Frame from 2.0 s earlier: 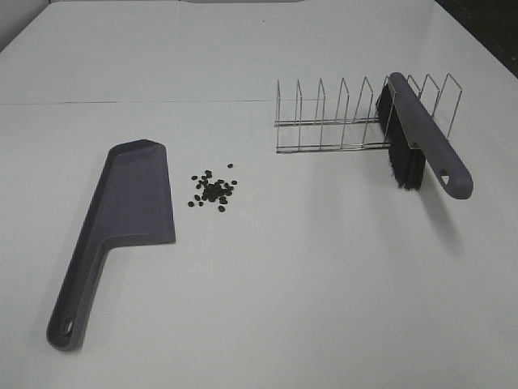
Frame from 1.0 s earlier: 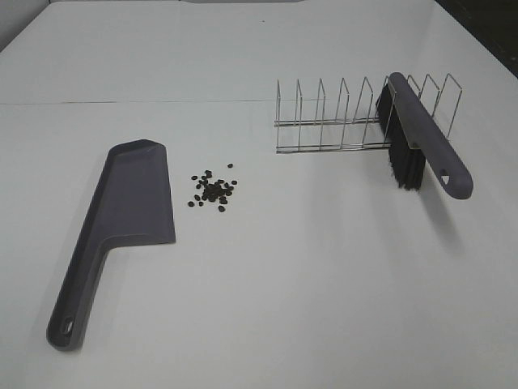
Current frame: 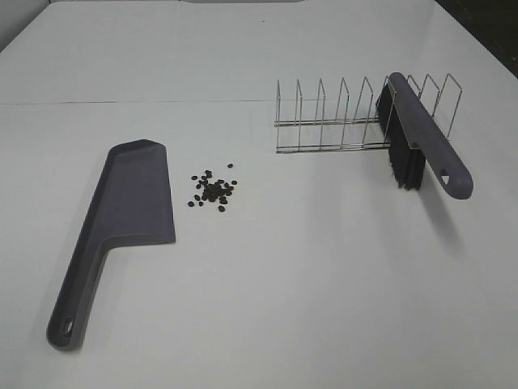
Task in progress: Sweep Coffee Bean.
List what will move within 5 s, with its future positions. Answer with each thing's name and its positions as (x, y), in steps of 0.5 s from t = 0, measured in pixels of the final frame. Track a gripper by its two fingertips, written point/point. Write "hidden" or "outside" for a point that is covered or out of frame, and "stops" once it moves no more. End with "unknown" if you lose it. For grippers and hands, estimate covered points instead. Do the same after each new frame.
left gripper: outside outside outside outside outside outside (0, 248)/(46, 232) (9, 255)/(90, 238) (28, 267)/(113, 251) (34, 279)/(117, 263) (39, 282)/(120, 271)

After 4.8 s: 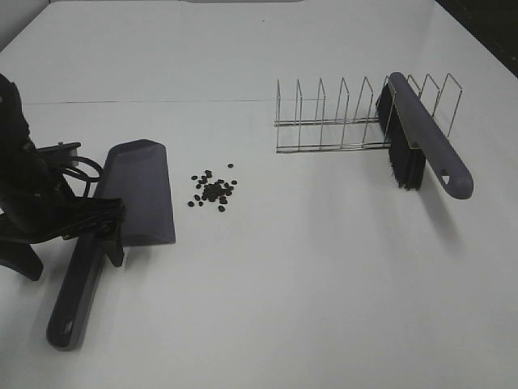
dark gray dustpan: (118, 224) (118, 224) (114, 224) (110, 217) (99, 199) (90, 199) (83, 204) stops
left gripper: (37, 280)/(119, 266) (43, 284)/(120, 278) (57, 282)/(91, 283) (51, 271)/(83, 275) (33, 254)/(65, 258) (20, 251)/(52, 257) (10, 254)/(42, 259) (6, 256)/(38, 261) (8, 256)/(41, 261) stops
right gripper: outside outside outside outside outside outside outside outside (466, 53)/(516, 63) (424, 54)/(490, 64) (393, 85)/(459, 87)

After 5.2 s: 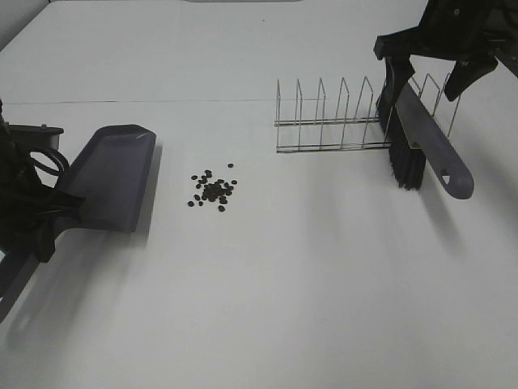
dark gray dustpan: (85, 207) (88, 206) (91, 206) (91, 206) (91, 206) (90, 208) (88, 210) (86, 212) (87, 208) (91, 199) (110, 204)
gray hand brush with black bristles: (418, 139) (418, 139) (417, 139) (421, 139) (439, 118) (462, 79) (485, 69) (490, 123) (450, 165) (385, 166) (324, 173)
left gripper: (12, 258)/(44, 263) (16, 258)/(49, 263) (20, 259)/(53, 263) (20, 259)/(53, 263) (20, 259)/(53, 263) (18, 259)/(52, 263) (16, 261)/(49, 266) (13, 261)/(45, 266) (12, 253)/(45, 260) (15, 241)/(48, 248) (40, 246)/(69, 254)
right gripper: (389, 103)/(450, 100) (390, 115)/(437, 112) (391, 128)/(424, 124) (400, 142)/(428, 137) (416, 122)/(445, 117) (438, 83)/(472, 77) (462, 75)/(498, 68) (467, 129)/(505, 123) (422, 170)/(457, 164) (352, 169)/(383, 162) (296, 178)/(323, 170)

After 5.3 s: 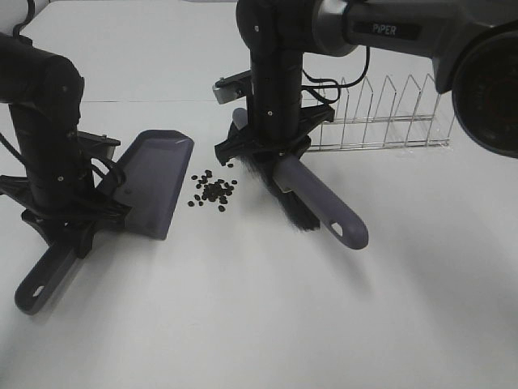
dark gray dustpan: (120, 207) (121, 211) (129, 212) (129, 213) (128, 213) (125, 216) (124, 217) (122, 218) (120, 219) (118, 220) (105, 243)
gray hand brush with black bristles: (291, 177) (251, 209) (198, 201) (184, 167) (179, 133) (230, 104) (199, 133) (168, 162) (170, 148) (218, 97) (305, 189)
dark coffee beans: (213, 190) (207, 191) (163, 190) (160, 194) (158, 199) (156, 199) hidden hidden hidden (134, 214) (123, 235)
left gripper: (53, 249)/(82, 258) (55, 258)/(84, 267) (61, 261)/(91, 269) (61, 261)/(91, 269) (61, 261)/(90, 269) (58, 263)/(87, 272) (56, 265)/(86, 274) (54, 268)/(84, 276) (52, 269)/(82, 277) (48, 270)/(78, 279) (28, 297)/(59, 306)
right gripper: (266, 182)/(291, 174) (225, 211)/(252, 204) (172, 197)/(200, 196) (161, 164)/(189, 161) (159, 132)/(188, 126) (208, 109)/(238, 101) (178, 135)/(207, 130) (147, 160)/(177, 159) (150, 146)/(180, 145) (197, 97)/(228, 90) (279, 187)/(312, 177)

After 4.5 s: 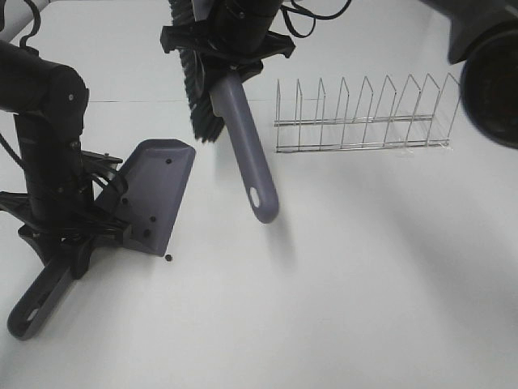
dark gray dustpan: (118, 220) (106, 243) (114, 247) (122, 249) (111, 243) (98, 226) (89, 203) (83, 181) (84, 186) (89, 194) (94, 191)
gray hand brush with black bristles: (221, 97) (301, 191) (241, 224) (178, 205) (232, 135) (313, 119) (374, 145) (429, 173) (411, 191) (385, 158) (376, 152)
dark coffee beans: (134, 214) (124, 235) (131, 240) (140, 246) (126, 237) (110, 217) (103, 195) (96, 174) (99, 179) (105, 188) (109, 186)
left gripper: (48, 270)/(78, 279) (28, 298)/(60, 307) (39, 303)/(70, 312) (45, 309)/(78, 318) (35, 305)/(69, 312) (26, 284)/(60, 289) (23, 257)/(55, 261) (20, 231)/(52, 235) (23, 235)/(55, 239) (29, 243)/(60, 246) (34, 241)/(65, 244)
right gripper: (200, 96)/(231, 89) (275, 189)/(308, 179) (207, 224)/(241, 214) (144, 204)/(178, 198) (197, 137)/(233, 129) (278, 124)/(314, 114) (339, 151)/(374, 142) (395, 180)/(428, 172) (380, 194)/(410, 186) (362, 159)/(390, 155) (354, 154)/(380, 152)

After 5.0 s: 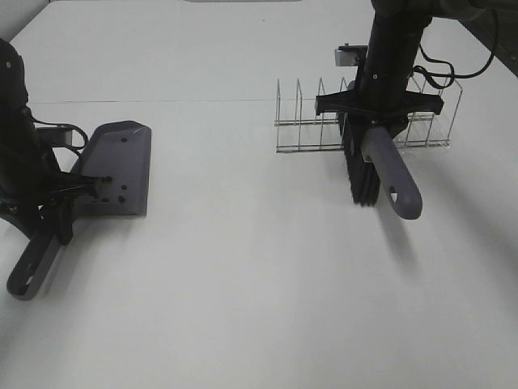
dark gray dustpan: (94, 191) (107, 190) (118, 190) (117, 191) (115, 195) stops
gray hand brush with black bristles: (376, 152) (370, 142) (366, 134) (369, 131) stops
dark coffee beans: (109, 186) (121, 185) (131, 185) (130, 186) (127, 190) (126, 192) (123, 195) (120, 197) stops
left gripper: (34, 241)/(65, 244) (47, 240)/(77, 244) (58, 240)/(88, 243) (58, 241)/(88, 244) (57, 246)/(88, 249) (57, 248)/(90, 250) (39, 241)/(105, 239) (16, 187)/(93, 185) (5, 209)/(48, 201) outside outside
right gripper: (354, 154)/(380, 152) (350, 144)/(377, 142) (344, 133)/(375, 132) (328, 113)/(384, 111) (326, 68)/(382, 73) outside outside (428, 52)/(507, 45) (481, 150)/(513, 147) outside outside

